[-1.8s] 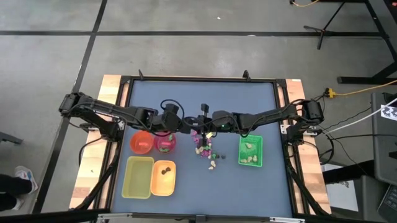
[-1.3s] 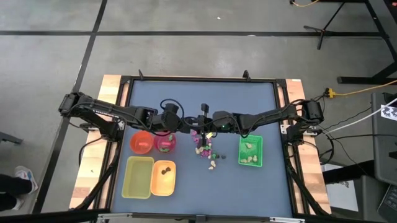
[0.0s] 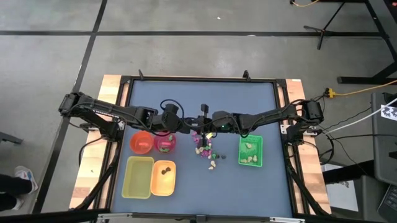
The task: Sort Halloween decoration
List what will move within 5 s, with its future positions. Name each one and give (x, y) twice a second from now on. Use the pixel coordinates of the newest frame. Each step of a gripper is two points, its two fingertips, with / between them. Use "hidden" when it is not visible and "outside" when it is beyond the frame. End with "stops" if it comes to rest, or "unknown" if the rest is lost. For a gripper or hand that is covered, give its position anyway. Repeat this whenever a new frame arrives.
robot's left gripper: (188, 126)/(190, 126) (188, 126)/(190, 126) (188, 126)/(190, 127) (184, 133)/(185, 136) (185, 139)/(186, 145) (186, 146)/(184, 153) (185, 150)/(184, 156) (186, 151)/(184, 156) (185, 152)/(184, 155) (185, 153)/(185, 154) (187, 149)/(187, 151)
robot's right gripper: (186, 125)/(186, 122) (185, 127)/(186, 123) (185, 129)/(186, 121) (204, 132)/(203, 125) (212, 133)/(211, 126) stops

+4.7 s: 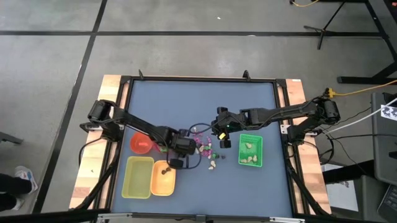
robot's left gripper: (188, 152)/(187, 154) (177, 146)/(177, 148) (147, 144)/(147, 146) (143, 143)/(143, 146) (143, 142)/(144, 148) (144, 142)/(145, 148) (146, 142)/(147, 148) (147, 143)/(148, 149) (147, 143)/(149, 149) (149, 144)/(151, 150) (164, 144)/(166, 150)
robot's right gripper: (212, 133)/(211, 126) (212, 133)/(211, 126) (212, 133)/(211, 126) (212, 133)/(211, 126) (212, 133)/(211, 126) (209, 133)/(209, 126) (201, 136)/(202, 129) stops

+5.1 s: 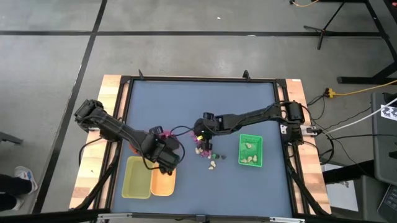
robot's left gripper: (168, 145)/(170, 152) (177, 152)/(178, 159) (179, 149)/(180, 156) (179, 148)/(181, 155) (179, 150)/(180, 153) (179, 151)/(180, 152) (174, 159)/(175, 160) (144, 175)/(144, 177) (132, 173)/(134, 178) (138, 167)/(141, 175) (138, 167)/(141, 174)
robot's right gripper: (200, 133)/(200, 132) (188, 148)/(188, 147) (183, 150)/(183, 149) (181, 152)/(181, 151) (181, 152)/(181, 151) (181, 152)/(181, 151) (183, 152)/(182, 146) (188, 145)/(188, 139) (188, 138)/(188, 131) (192, 131)/(193, 124) (193, 121)/(196, 116)

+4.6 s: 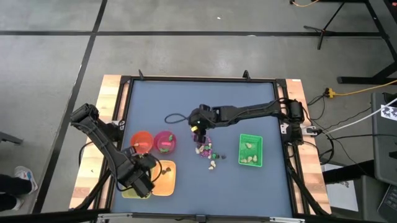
small beige skull: hidden hidden hidden hidden hidden hidden (190, 126) (190, 126) (180, 127) hidden hidden
robot's left gripper: (138, 167)/(141, 174) (139, 167)/(141, 174) (141, 166)/(144, 173) (141, 166)/(144, 174) (142, 167)/(144, 174) (142, 167)/(144, 174) (142, 167)/(145, 174) (148, 160)/(151, 167) (163, 148)/(167, 155) (169, 144)/(174, 150) (179, 147)/(183, 154)
robot's right gripper: (193, 128)/(194, 122) (194, 123)/(197, 118) (193, 128)/(196, 124) (194, 130)/(197, 125) (197, 129)/(200, 124) (199, 130)/(201, 125) (200, 130)/(201, 128) (198, 131)/(198, 130) (181, 129)/(181, 128) (166, 124)/(167, 123) (154, 128)/(154, 127)

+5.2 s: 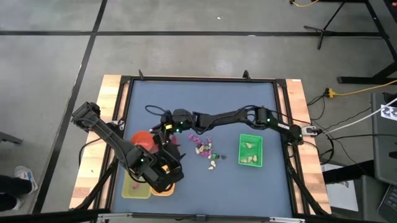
robot's left gripper: (182, 146)/(186, 154) (185, 143)/(189, 151) (185, 143)/(189, 152) (185, 143)/(189, 152) (188, 143)/(191, 151) (191, 135)/(194, 142) (187, 132)/(190, 138) (188, 132)/(191, 137) (190, 133)/(193, 138) stops
robot's right gripper: (151, 133)/(151, 132) (143, 143)/(143, 142) (143, 139)/(144, 136) (146, 144)/(147, 137) (179, 125)/(178, 118) (212, 112)/(211, 105) (236, 111)/(236, 104) (234, 123)/(234, 117) (230, 127)/(231, 121) stops

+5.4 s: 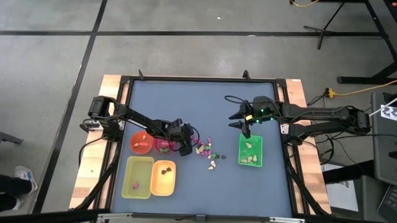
small purple skull: (192, 137) (191, 136) (190, 136) (188, 136) hidden hidden hidden (136, 183) stops
robot's left gripper: (190, 137)/(191, 140) (190, 137)/(191, 139) (190, 138)/(190, 138) (189, 138)/(189, 138) (165, 162)/(165, 163) (135, 177)/(136, 178) (134, 174)/(136, 177) (133, 172)/(138, 177) (136, 169)/(141, 175) stops
robot's right gripper: (229, 125)/(229, 119) (229, 125)/(229, 119) (229, 125)/(229, 119) (228, 125)/(229, 119) (229, 125)/(229, 119) (229, 124)/(229, 119) (229, 124)/(229, 119) (229, 125)/(229, 119) (226, 137)/(225, 130) (224, 151)/(223, 144) (224, 156)/(224, 150)

